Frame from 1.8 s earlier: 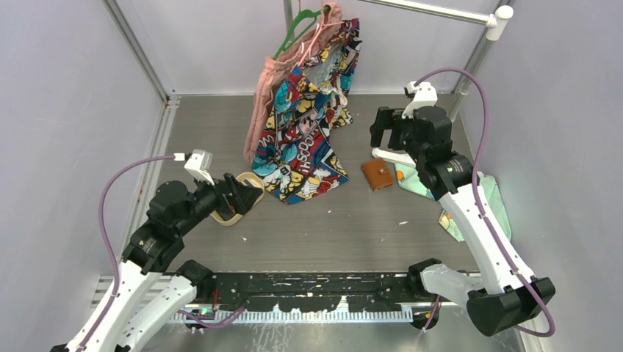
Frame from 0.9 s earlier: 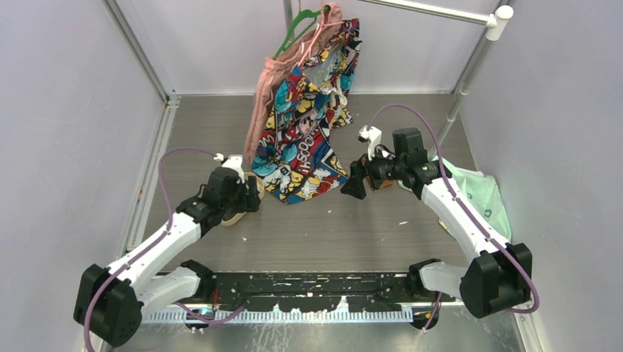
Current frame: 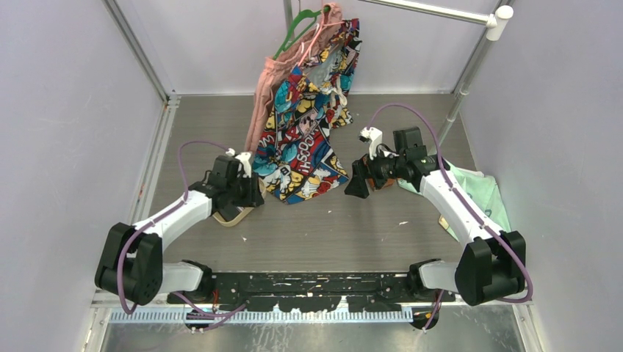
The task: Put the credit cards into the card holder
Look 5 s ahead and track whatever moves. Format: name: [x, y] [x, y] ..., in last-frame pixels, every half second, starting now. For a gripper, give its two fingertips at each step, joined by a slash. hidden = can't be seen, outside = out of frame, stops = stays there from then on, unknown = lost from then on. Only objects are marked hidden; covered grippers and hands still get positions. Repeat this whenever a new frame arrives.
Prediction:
beige oval card tray: [238, 200] [261, 212] [275, 223] stops
brown leather card holder: [377, 174] [377, 174] [377, 174] [375, 175] [370, 180] [364, 188] stops
robot's left gripper: [254, 201]/[263, 201] [275, 215]/[279, 216] [291, 231]/[295, 235] [288, 208]/[301, 221] [318, 201]/[329, 206] [349, 196]/[353, 197] [355, 194]/[357, 194] [355, 191]/[358, 191] [352, 191]/[356, 191] [364, 186]/[368, 187] [365, 191]/[368, 192]
robot's right gripper: [346, 190]/[361, 176] [349, 189]/[364, 175] [368, 182]/[389, 174] [372, 173]/[391, 168] [366, 180]/[374, 178] [368, 179]/[376, 170] [364, 186]/[370, 179] [369, 179]/[369, 179] stops

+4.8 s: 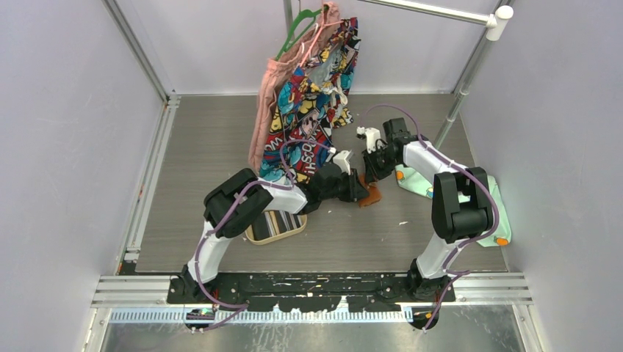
brown leather card holder: [366, 191] [365, 190] [363, 190] [357, 190] [351, 190] [346, 191] [342, 190] [339, 191] [350, 195] [359, 198] [352, 198]
robot's left gripper: [364, 192]/[368, 192] [359, 190]/[366, 191] [345, 188]/[362, 194] [343, 190]/[366, 196] [340, 191]/[363, 197] [335, 190]/[359, 197] [336, 186]/[349, 191] [333, 184]/[334, 184] [322, 200]/[323, 200] [325, 199]/[332, 201] [323, 184]/[338, 188]
robot's right gripper: [366, 181]/[366, 181] [383, 180]/[383, 180] [377, 185]/[377, 185] [359, 187]/[359, 187] [351, 186]/[351, 186] [347, 187]/[347, 187] [349, 188]/[349, 188] [355, 183]/[355, 183] [369, 182]/[369, 182] [373, 188]/[373, 188] [372, 181]/[372, 181]

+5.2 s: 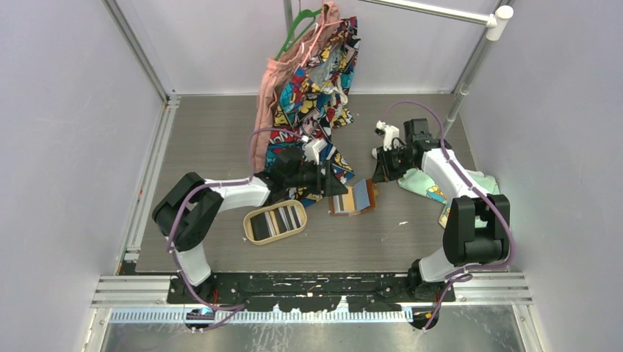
robot's left gripper: [337, 188]/[347, 190] [352, 192]/[360, 194] [356, 195]/[364, 196] [355, 194]/[363, 195] [331, 168]/[345, 178] [277, 184]/[295, 192] [244, 219]/[258, 218] [240, 228]/[253, 226] [244, 233]/[254, 231] stops
robot's right gripper: [373, 180]/[373, 180] [379, 186]/[387, 184] [366, 182]/[367, 182] [375, 200]/[376, 200] [375, 189]/[382, 186] [355, 173]/[368, 158] [293, 209]/[304, 201] [278, 216]/[293, 209] stops

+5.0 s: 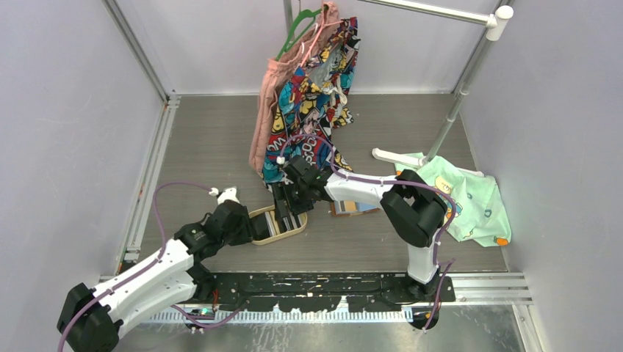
orange card with black stripe: [290, 219] hidden hidden hidden hidden hidden [295, 215] [300, 207] [308, 199] [313, 196] [313, 195]
robot's left gripper: [247, 233]/[255, 232] [252, 233]/[258, 232] [253, 233]/[260, 232] [255, 232]/[261, 231] [255, 232]/[261, 231] [255, 232]/[261, 231] [254, 232]/[261, 230] [251, 224]/[263, 223] [276, 207]/[286, 212] [303, 189]/[306, 193] [309, 189]/[309, 189]
robot's right gripper: [277, 218]/[293, 213] [274, 215]/[285, 215] [269, 219]/[278, 219] [271, 226]/[281, 226] [275, 219]/[282, 220] [282, 217]/[287, 218] [293, 216]/[293, 216] [300, 211]/[300, 211] [312, 195]/[312, 195] [316, 194]/[316, 194] [317, 197]/[316, 195]

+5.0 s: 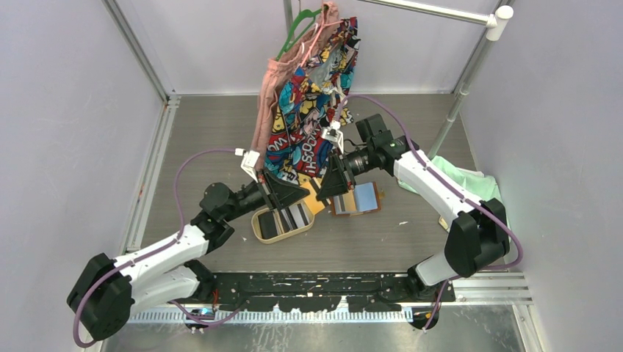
orange card with black stripe: [313, 195] [316, 199] [322, 202] [328, 205] [342, 201] [349, 198] stops
robot's left gripper: [308, 189]/[308, 189] [309, 192]/[309, 193] [311, 194]/[311, 194] [321, 198]/[321, 198] [339, 193]/[339, 193] [347, 189]/[347, 189] [345, 187]/[346, 187] [343, 189]/[344, 189] stops
robot's right gripper: [317, 197]/[316, 195] [318, 201]/[318, 201] [342, 189]/[346, 180] [368, 183]/[379, 175] [369, 195]/[379, 183] [368, 199]/[376, 193] [373, 202]/[379, 199] stops

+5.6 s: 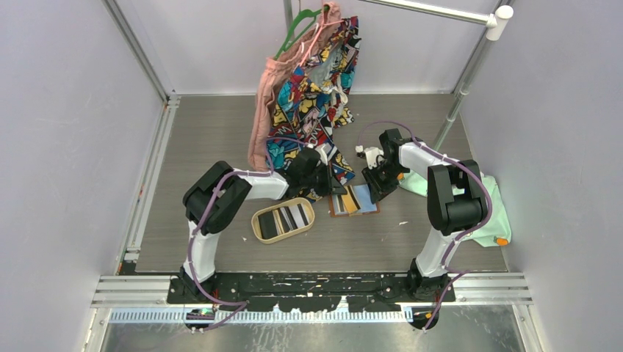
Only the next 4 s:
robot's right gripper: [372, 202]/[377, 200] [372, 202]/[377, 200] [372, 202]/[377, 200] [372, 202]/[377, 200] [371, 201]/[378, 197] [347, 201]/[347, 201] [346, 203]/[346, 203] [350, 204]/[350, 204] [357, 203]/[357, 203]

